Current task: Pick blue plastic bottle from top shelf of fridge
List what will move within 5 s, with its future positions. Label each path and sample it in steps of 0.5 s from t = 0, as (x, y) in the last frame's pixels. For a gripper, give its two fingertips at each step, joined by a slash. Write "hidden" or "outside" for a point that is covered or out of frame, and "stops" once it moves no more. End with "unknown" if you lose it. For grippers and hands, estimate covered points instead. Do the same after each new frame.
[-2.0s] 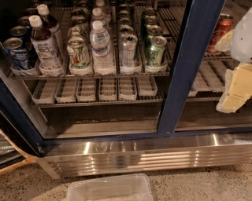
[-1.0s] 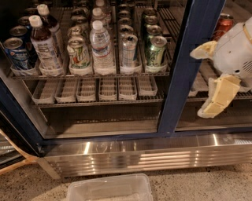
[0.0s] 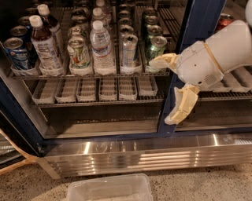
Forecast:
robot gripper with yellow fingers: (150, 63)/(166, 122) (144, 67)/(159, 129) (125, 79)/(139, 149) (106, 77)/(109, 149) (101, 68)/(93, 135) (98, 63)/(82, 126) (89, 69)/(76, 133) (64, 73)/(54, 137) (51, 72)/(37, 136) (60, 66)/(35, 126) (58, 60)/(26, 119)

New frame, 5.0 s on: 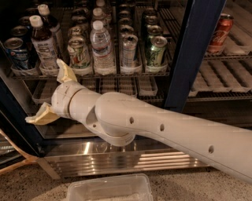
blue-labelled plastic tea bottle with white cap: (45, 47) (45, 47) (45, 47) (45, 47) (45, 47) (45, 47) (45, 47) (45, 47) (45, 47) (40, 46) (37, 46)
blue-labelled plastic tea bottle with white cap: (52, 35) (52, 35) (52, 35) (52, 35) (52, 35) (52, 35) (52, 35) (51, 35) (51, 35) (42, 35) (38, 36)
robot gripper with yellow fingers: (58, 60)/(26, 119) (57, 55)/(26, 114) (61, 44)/(28, 101) (63, 37)/(29, 92) (58, 35)/(25, 89) (53, 33)/(20, 85) (53, 28)/(20, 78) (57, 29)/(23, 75) (60, 33)/(24, 77) (54, 38)/(22, 74) (50, 42)/(24, 73)

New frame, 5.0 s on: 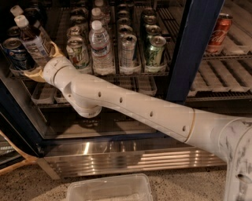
blue-labelled plastic tea bottle with white cap: (37, 46) (39, 49) (42, 56) (41, 54) (41, 54) (42, 54) (43, 54) (46, 61) (51, 81) (53, 85) (64, 95)
blue-labelled plastic tea bottle with white cap: (38, 36) (40, 36) (47, 34) (55, 37) (59, 39) (59, 39) (59, 40) (59, 47) (57, 58) (56, 59) (53, 61)
robot gripper with yellow fingers: (50, 42)/(24, 73) (50, 43)/(28, 69) (49, 44)/(32, 64) (47, 41)/(30, 61) (48, 40)/(30, 60) (49, 40)/(32, 60) (50, 39)/(33, 60) (53, 48)/(36, 68) (60, 71)/(43, 91) (62, 76)/(46, 96) (72, 88)/(57, 107)

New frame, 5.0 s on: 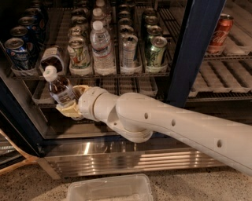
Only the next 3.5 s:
blue-labelled plastic tea bottle with white cap: (64, 95) (64, 97) (63, 98) (63, 100) (64, 101) (64, 102) (64, 102) (65, 104)
robot gripper with yellow fingers: (72, 88)/(57, 107) (72, 89)/(56, 108) (71, 90)/(56, 109) (71, 91)/(55, 110) (72, 92)/(56, 111) (72, 93)/(57, 112) (72, 93)/(57, 112) (73, 95)/(58, 114)

